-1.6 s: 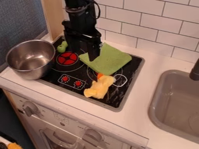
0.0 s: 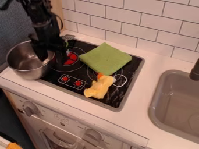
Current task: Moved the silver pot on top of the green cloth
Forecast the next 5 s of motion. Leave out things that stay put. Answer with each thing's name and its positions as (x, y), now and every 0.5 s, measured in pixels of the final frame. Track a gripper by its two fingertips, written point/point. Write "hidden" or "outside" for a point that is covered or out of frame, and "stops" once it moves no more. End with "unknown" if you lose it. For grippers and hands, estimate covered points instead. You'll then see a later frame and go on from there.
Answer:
silver pot: (31, 59) (31, 59) (31, 59) (32, 53) (35, 43) (55, 34) (93, 37) (105, 46) (106, 49) stops
black robot gripper: (42, 61)/(61, 66) (45, 65)/(57, 69) (47, 69)/(54, 72) (50, 65)/(54, 67) (53, 56)/(56, 58) (74, 48)/(78, 50) (110, 52)/(113, 54) (120, 60)/(123, 63) (117, 62)/(126, 66) (111, 59)/(131, 66) (109, 53)/(129, 62)

